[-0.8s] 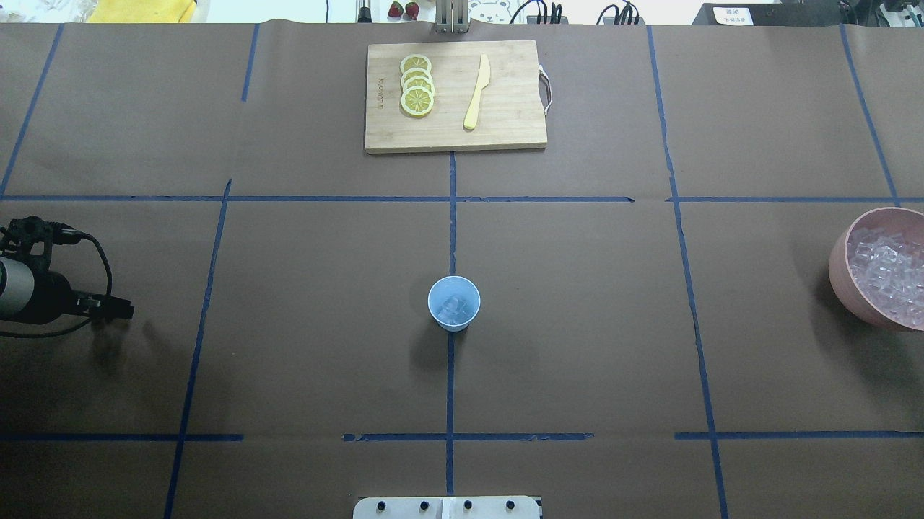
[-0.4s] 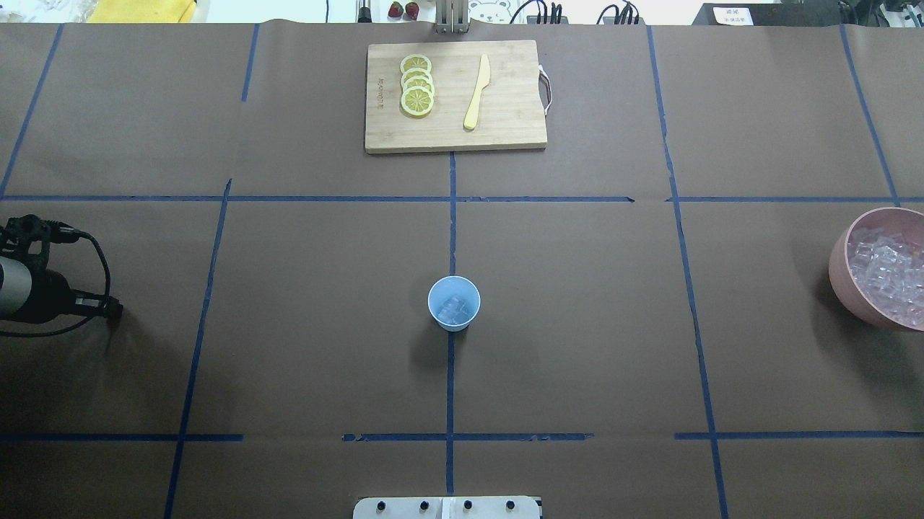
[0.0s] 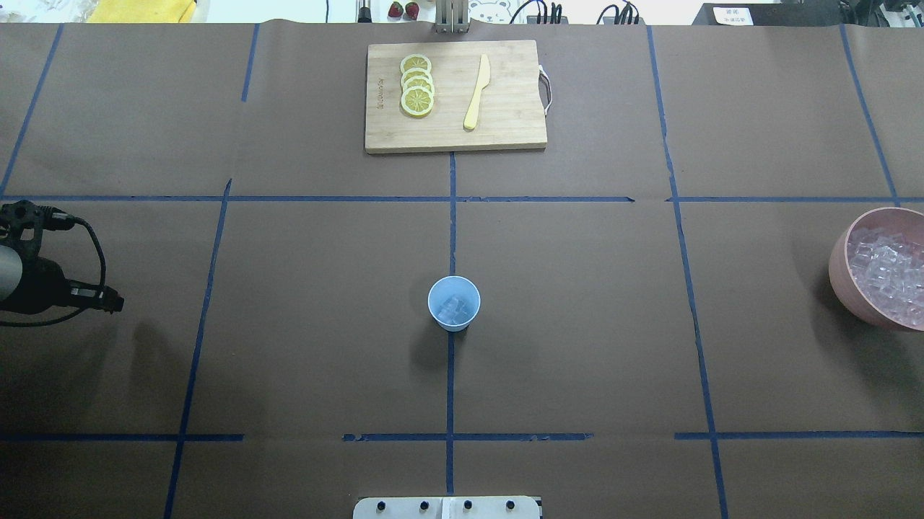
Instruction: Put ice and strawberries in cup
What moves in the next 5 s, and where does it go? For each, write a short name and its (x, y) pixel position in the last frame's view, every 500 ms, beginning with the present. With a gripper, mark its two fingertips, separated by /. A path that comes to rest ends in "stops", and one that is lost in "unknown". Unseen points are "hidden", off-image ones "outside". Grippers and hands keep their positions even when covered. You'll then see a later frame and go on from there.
black robot gripper: (120, 304)/(102, 304) (123, 288)/(106, 288) (217, 265)/(198, 265) (361, 276)/(343, 276) (436, 280)/(417, 280) (462, 287)/(444, 287) (467, 290)/(441, 290) (479, 287)/(430, 287) (369, 250)/(324, 250) outside outside

